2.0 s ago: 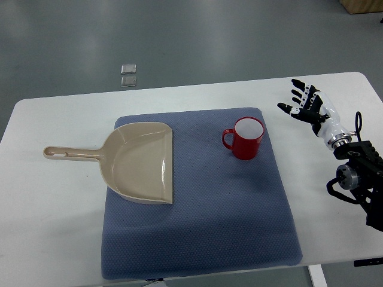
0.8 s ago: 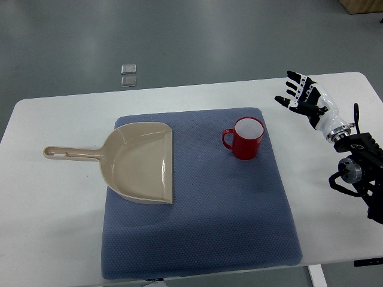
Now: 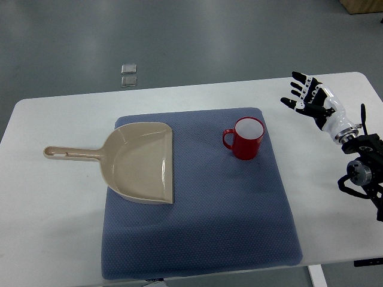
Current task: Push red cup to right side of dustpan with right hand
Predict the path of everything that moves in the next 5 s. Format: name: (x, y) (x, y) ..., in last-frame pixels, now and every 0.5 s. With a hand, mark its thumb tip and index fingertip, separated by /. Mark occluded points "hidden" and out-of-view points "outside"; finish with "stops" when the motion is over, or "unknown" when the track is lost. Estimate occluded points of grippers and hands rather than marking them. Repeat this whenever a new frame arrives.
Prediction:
red cup: (246, 138) (246, 138) (246, 138) (246, 138) (246, 138) (246, 138) (246, 138) (241, 139) (239, 140) (228, 143) (217, 145)
five-fingered robot hand: (281, 100)/(293, 74) (286, 108)/(293, 79) (269, 124)/(272, 93) (258, 135)/(258, 103) (247, 143)/(246, 111) (245, 144)/(245, 110) (238, 145)/(239, 112) (230, 148)/(232, 115) (226, 149)/(229, 118) (216, 150)/(218, 119) (206, 152)/(209, 121)

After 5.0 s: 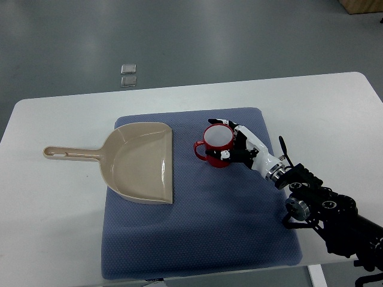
red cup: (217, 145) (206, 149) (206, 151) (203, 153) (195, 157) (187, 160) (186, 163) (186, 165) stops
five-fingered robot hand: (206, 152)/(209, 121) (196, 155)/(199, 124) (194, 160)/(196, 128) (191, 163)/(192, 130) (185, 167)/(185, 133) (179, 171)/(178, 136) (177, 176)/(174, 141) (176, 179)/(172, 144) stops

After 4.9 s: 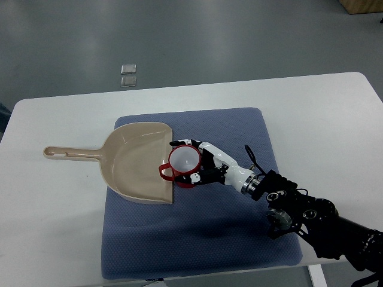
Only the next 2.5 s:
five-fingered robot hand: (175, 179)/(170, 143) (180, 177)/(176, 142) (191, 175)/(186, 141) (208, 164)/(203, 130) (239, 123)/(242, 90) (248, 103)/(260, 82)

